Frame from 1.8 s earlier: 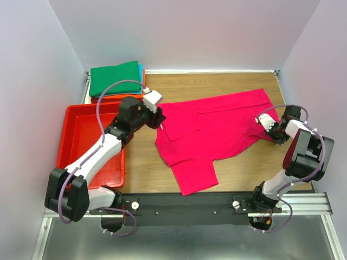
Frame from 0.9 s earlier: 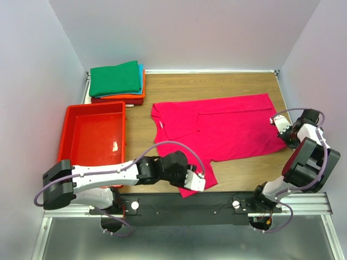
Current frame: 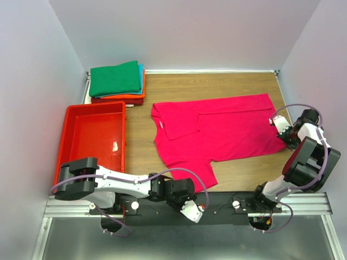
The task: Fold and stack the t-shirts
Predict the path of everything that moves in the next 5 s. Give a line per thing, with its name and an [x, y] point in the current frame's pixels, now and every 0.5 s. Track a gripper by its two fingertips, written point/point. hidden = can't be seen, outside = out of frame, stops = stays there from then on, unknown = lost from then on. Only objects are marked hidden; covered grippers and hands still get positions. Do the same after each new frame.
pink t-shirt: [212, 133] [212, 133] [212, 133] [212, 133] [212, 133] [212, 133] [212, 133] [213, 131] [215, 127] [217, 123] [217, 122]
robot's left gripper: [186, 197]/[182, 204] [189, 198]/[189, 198] [183, 194]/[182, 196] [181, 192]/[179, 197] [181, 193]/[181, 193] [182, 190]/[182, 190] [180, 180]/[180, 180] [178, 160]/[178, 160] [175, 135]/[175, 135] [170, 122]/[170, 122] [168, 116]/[168, 116]
robot's right gripper: [288, 148]/[288, 148] [287, 147]/[287, 147] [287, 147]/[287, 147] [287, 147]/[287, 147] [287, 147]/[287, 147] [288, 148]/[288, 148] [287, 148]/[287, 148] [287, 143]/[287, 143] [288, 138]/[288, 138] [285, 132]/[285, 132] [278, 125]/[278, 125]

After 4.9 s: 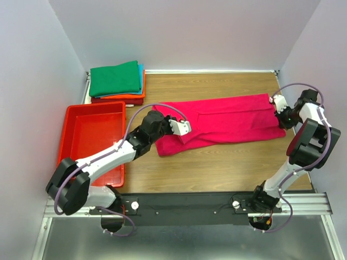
robot's left gripper: [169, 117]/[169, 117] [168, 111]/[168, 111] [170, 104]/[170, 104] [172, 100]/[172, 100] [174, 96]/[174, 96] [166, 76]/[175, 84] [144, 94]/[159, 102] [145, 111]/[160, 118] stops
robot's right gripper: [279, 127]/[279, 127] [276, 122]/[276, 122] [280, 120]/[280, 120] [280, 121]/[280, 121] [280, 121]/[280, 121] [278, 118]/[286, 115] [228, 126]/[232, 119] [189, 123]/[193, 116] [180, 125]/[184, 118] [181, 126]/[184, 122] [185, 120]/[185, 120]

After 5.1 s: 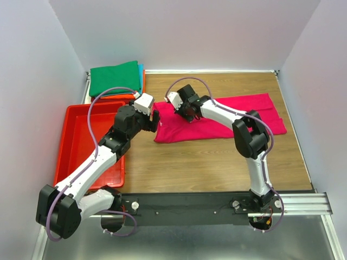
robot's left gripper: [145, 111]/[159, 117] [145, 111]/[159, 117] [152, 115]/[165, 120] [165, 144]/[175, 140] [164, 138]/[168, 135] [157, 131]/[159, 129] [156, 112]/[158, 111] [156, 116]/[158, 115] [149, 130]/[161, 125] [153, 120]/[166, 116] [154, 134]/[166, 128]
robot's right gripper: [186, 118]/[186, 118] [205, 108]/[213, 102] [210, 133]/[212, 120] [229, 138]/[230, 126] [240, 142]/[243, 130] [247, 141]/[248, 134] [251, 148]/[251, 148] [248, 151]/[250, 145] [243, 144]/[247, 136] stops

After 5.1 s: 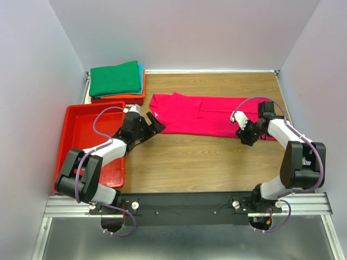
pink t-shirt: [213, 116] [214, 117] [219, 123] [227, 131] [227, 131] [227, 131] [230, 125] [232, 119] [235, 114] stops
robot's left gripper: [153, 133]/[165, 126] [145, 118]/[158, 113] [129, 108]/[142, 105] [128, 103]/[143, 106] [126, 106]/[141, 110] [126, 106]/[141, 111] [127, 107]/[142, 111] [127, 107]/[142, 111] [125, 105]/[140, 109] stops
robot's right gripper: [242, 143]/[246, 135] [243, 138]/[244, 133] [251, 148]/[251, 148] [237, 125]/[243, 117] [207, 102]/[214, 100] [201, 106]/[203, 105] [202, 102]/[202, 102] [225, 85]/[229, 85] [234, 87]/[250, 82] [221, 140]/[227, 131] [233, 139]/[236, 136]

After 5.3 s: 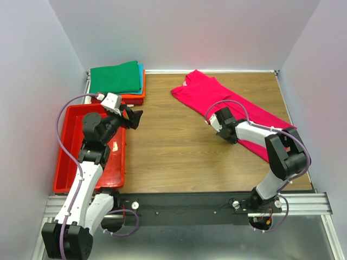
pink t-shirt: [235, 114] [220, 124] [205, 135] [198, 139] stops
robot's left gripper: [127, 104]/[142, 110] [127, 104]/[142, 110] [128, 104]/[142, 110] [136, 108]/[148, 114] [137, 110]/[149, 115] [138, 110]/[149, 116] [138, 111]/[149, 116] [138, 111]/[149, 116] [138, 111]/[149, 116] [137, 110]/[149, 116] [155, 116]/[164, 124]
robot's right gripper: [234, 138]/[234, 138] [193, 142]/[193, 142] [179, 139]/[182, 127] [218, 99]/[227, 98] [213, 98]/[218, 99] [211, 96]/[214, 97] [212, 97]/[212, 97] [213, 94]/[213, 94] [207, 97]/[207, 97] [180, 105]/[190, 100] [206, 122]/[210, 108]

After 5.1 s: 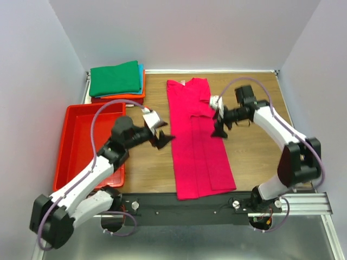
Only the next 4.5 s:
robot's left gripper: [169, 124]/[176, 136] [196, 174]/[192, 193] [192, 190]/[187, 203] [192, 194]/[190, 198] [190, 189]/[190, 189] [191, 187]/[190, 189] [190, 193]/[185, 204] [191, 197]/[190, 198] [191, 197]/[191, 197] [188, 189]/[188, 189]
robot's right gripper: [210, 136]/[212, 120] [226, 181]/[221, 164] [226, 181]/[222, 165] [226, 180]/[221, 164] [228, 184]/[220, 169] [225, 186]/[217, 173] [224, 184]/[216, 171] [223, 184]/[216, 170] [224, 184]/[217, 170] [224, 189]/[215, 176]

